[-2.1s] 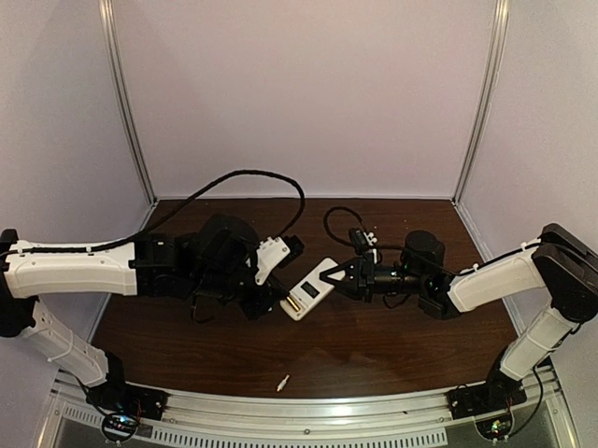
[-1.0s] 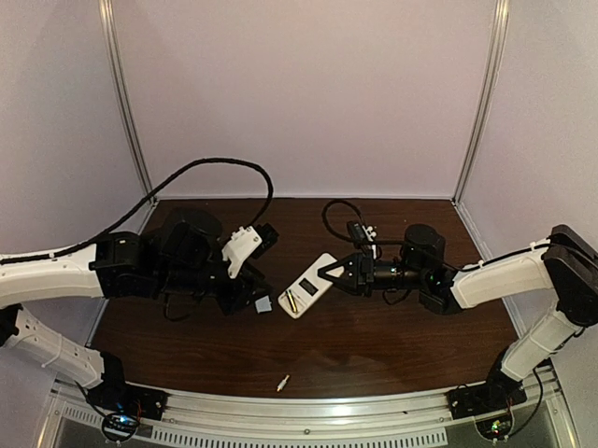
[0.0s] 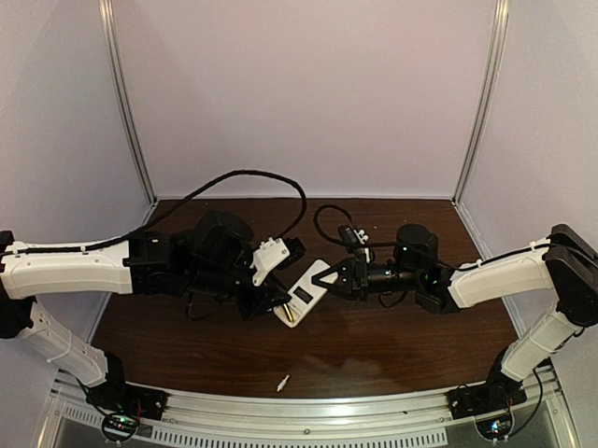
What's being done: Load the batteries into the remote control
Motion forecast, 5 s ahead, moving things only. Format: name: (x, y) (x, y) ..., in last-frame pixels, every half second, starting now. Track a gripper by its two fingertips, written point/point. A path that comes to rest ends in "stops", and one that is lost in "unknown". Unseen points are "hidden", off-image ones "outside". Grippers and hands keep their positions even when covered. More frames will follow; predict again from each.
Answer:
robot's left gripper: (284, 290)/(289, 299) (284, 291)/(288, 297) (282, 292)/(284, 297) (280, 296)/(282, 299) (274, 287)/(279, 295) (280, 292)/(283, 298) (282, 295)/(283, 297) (280, 298)/(281, 299) (279, 301)/(280, 302) (282, 305)/(282, 306) (285, 305)/(287, 308)

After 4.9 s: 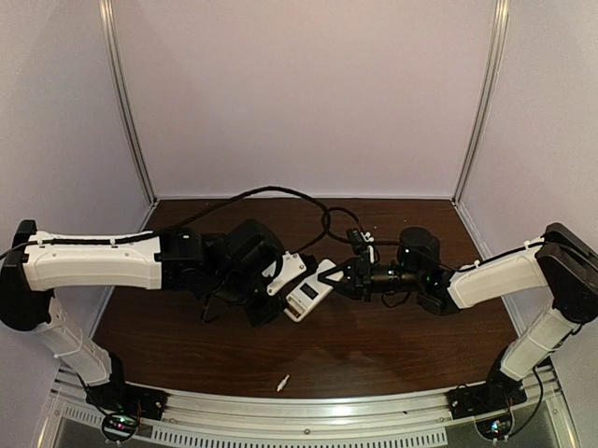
white remote control: (312, 290) (311, 288) (331, 287) (342, 292) (345, 295) (346, 297) (348, 297) stops
gold battery: (292, 312) (292, 310) (312, 307) (323, 313) (327, 315) (328, 317) (330, 318) stops
robot's left gripper: (284, 304)/(286, 307) (274, 297)/(280, 307) (257, 318)/(263, 333) (272, 363)/(279, 378) (270, 343)/(262, 378) (285, 357)/(264, 385) (296, 371)/(276, 392) (294, 374)/(275, 393) (289, 376)/(275, 390) (293, 365)/(285, 375) (304, 377)/(292, 390)
robot's right gripper: (318, 278)/(319, 281) (319, 277)/(320, 279) (338, 276)/(339, 278) (349, 281)/(351, 283) (352, 284)/(354, 286) (353, 286)/(355, 288) (356, 286)/(357, 288) stops

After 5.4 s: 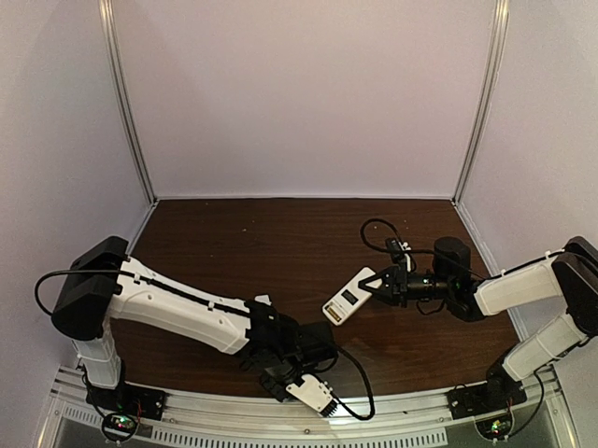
white remote control: (352, 296) (342, 303) (329, 310) (320, 314) (317, 312) stops
gold battery: (333, 315) (323, 324) (312, 334) (304, 339) stops
robot's left gripper: (301, 384)/(295, 391) (297, 374)/(294, 378) (319, 328)/(317, 333) (318, 329)/(316, 334) (312, 327)/(311, 332) (309, 327)/(308, 332) (308, 327)/(303, 342) (286, 289)/(286, 313) (277, 315)/(284, 328) (286, 330)/(291, 336) (288, 328)/(293, 333)
robot's right gripper: (360, 284)/(361, 287) (362, 292)/(363, 294) (335, 296)/(336, 299) (325, 301)/(326, 303) (323, 297)/(324, 300) (322, 298)/(323, 301) (322, 301)/(323, 304) (322, 304)/(323, 307) (321, 300)/(322, 303) stops

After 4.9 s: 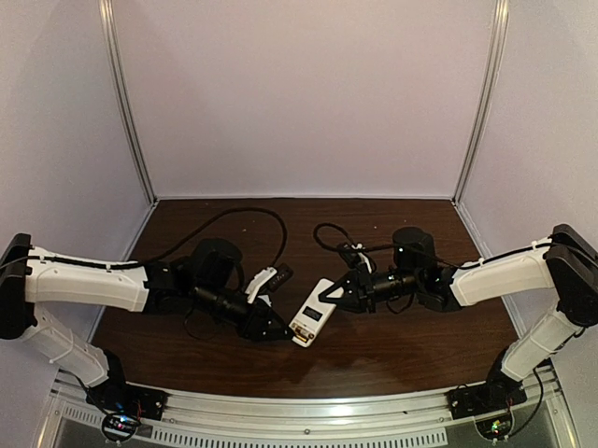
gold battery: (300, 337) (299, 337) (298, 338) (298, 336) (297, 335) (297, 332) (296, 330) (296, 328) stops
gold battery: (305, 332) (304, 333) (302, 333) (301, 332) (300, 331) (299, 328) (298, 326) (297, 324) stops
robot's left gripper: (288, 330)/(293, 334) (290, 328)/(293, 330) (280, 315)/(288, 324) (288, 290)/(296, 308) (285, 298)/(301, 321) (289, 315)/(306, 335) (293, 319)/(307, 334) (294, 320)/(303, 329) (295, 317)/(304, 325) stops

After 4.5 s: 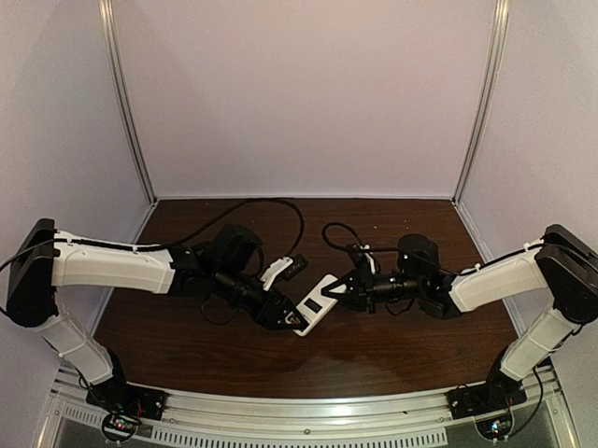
white remote control: (315, 305) (317, 303) (318, 301) (318, 298) (318, 295) (319, 292) (320, 297) (321, 303) stops
robot's left gripper: (296, 317)/(305, 325) (298, 317)/(306, 324) (300, 317)/(307, 324) (304, 320)/(308, 326) (299, 316)/(305, 321) (287, 299)/(298, 308) (250, 268)/(271, 288) (237, 283)/(256, 311) (252, 284)/(264, 314) (254, 283)/(260, 312) (290, 290)/(296, 326)
robot's right gripper: (322, 292)/(323, 295) (324, 291)/(325, 295) (324, 287)/(325, 291) (324, 287)/(325, 290) (324, 282)/(324, 285) (326, 276)/(326, 279) (333, 266)/(333, 268) (330, 288)/(331, 290) (330, 296)/(331, 298) (330, 297)/(331, 299) (335, 296)/(336, 298)

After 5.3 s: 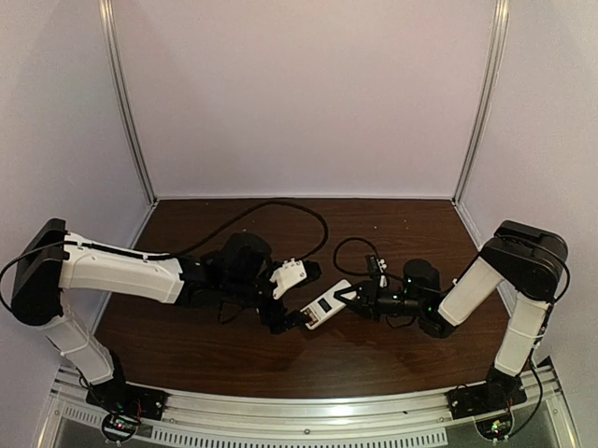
white remote control: (327, 304) (324, 299) (323, 296) (316, 309) (308, 326) (307, 333) (308, 336) stops
gold battery: (306, 320) (303, 314) (303, 312) (293, 320) (283, 331) (282, 334) stops
gold battery: (310, 317) (307, 312) (306, 309) (297, 318) (287, 330) (287, 333) stops
robot's left gripper: (297, 286)/(310, 320) (304, 290)/(318, 319) (309, 294)/(319, 314) (304, 303)/(312, 324) (290, 320)/(291, 341) (293, 329)/(291, 349) (299, 323)/(293, 351) (271, 263)/(275, 299) (247, 281)/(254, 312) (256, 290)/(262, 318) (262, 294)/(265, 309)
robot's right gripper: (335, 294)/(337, 297) (333, 290)/(334, 292) (334, 286)/(335, 289) (335, 278)/(341, 290) (366, 257)/(379, 265) (384, 253)/(402, 256) (385, 258)/(404, 257) (382, 266)/(402, 257) (370, 286)/(389, 277) stops

